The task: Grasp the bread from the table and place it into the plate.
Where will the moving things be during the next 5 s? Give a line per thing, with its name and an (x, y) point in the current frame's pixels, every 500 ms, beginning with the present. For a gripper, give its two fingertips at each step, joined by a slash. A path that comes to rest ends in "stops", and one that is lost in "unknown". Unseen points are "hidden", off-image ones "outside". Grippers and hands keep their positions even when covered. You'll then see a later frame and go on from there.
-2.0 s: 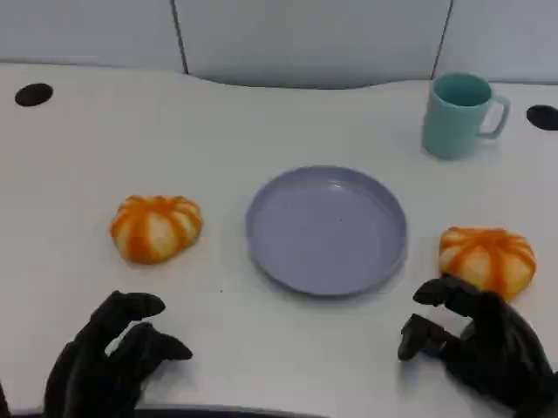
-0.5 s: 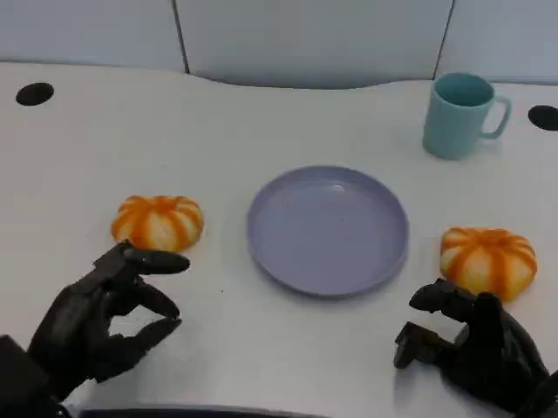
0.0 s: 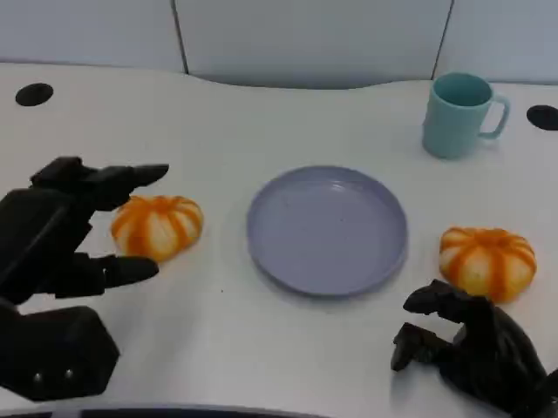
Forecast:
round orange-striped bread: (157, 228) (157, 228) (157, 228) (157, 228) (157, 228) (155, 230) (151, 234) (150, 236) (156, 227) (163, 219) (210, 216)
left gripper: (157, 269)/(167, 168) (134, 206)/(147, 108) (135, 221)/(150, 141) (163, 250)/(177, 172) (176, 266)/(190, 197) (162, 263)/(186, 209) (155, 266)/(179, 219) (150, 267)/(175, 224) (157, 259)/(180, 211) (164, 251)/(184, 199) (208, 249)/(231, 201)
right gripper: (395, 368)/(405, 307) (395, 367)/(403, 305) (395, 367)/(403, 306) (394, 367)/(401, 306) (394, 369)/(402, 309) (394, 373)/(402, 312) (394, 377)/(401, 316) (393, 380)/(400, 319) (393, 380)/(400, 319) (393, 380)/(400, 319) (388, 379)/(396, 318)

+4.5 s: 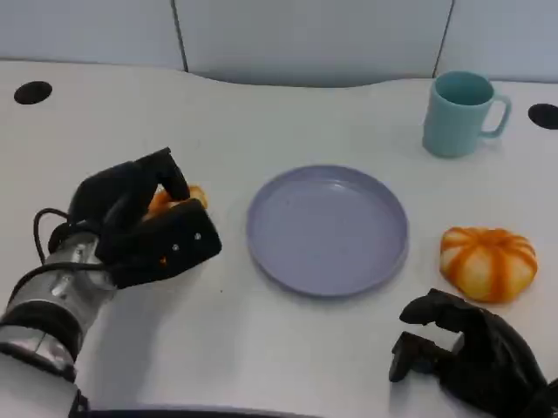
round orange-striped bread: (163, 219) (210, 216) (257, 213) (303, 211) (304, 233) (306, 242) stops
left gripper: (164, 251)/(184, 199) (208, 249)/(231, 201) (251, 247)/(279, 204) (295, 246)/(326, 207) (298, 263)/(330, 225) (307, 255)/(357, 188) (315, 238)/(351, 161) (302, 226)/(312, 138) (253, 233)/(253, 154) (209, 249)/(185, 190) (196, 282)/(166, 230)
right gripper: (393, 380)/(400, 319) (388, 379)/(396, 318) (383, 378)/(393, 318) (378, 377)/(389, 317) (374, 378)/(388, 318) (372, 378)/(386, 317) (371, 376)/(385, 315) (372, 377)/(383, 315) (373, 379)/(382, 316) stops

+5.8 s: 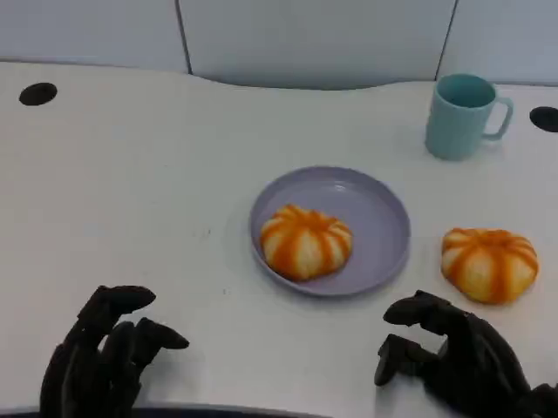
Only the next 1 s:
left gripper: (188, 344)/(155, 297) (196, 337)/(164, 290) (193, 332)/(158, 286)
right gripper: (378, 383)/(385, 318) (388, 368)/(396, 306) (391, 367)/(401, 304)

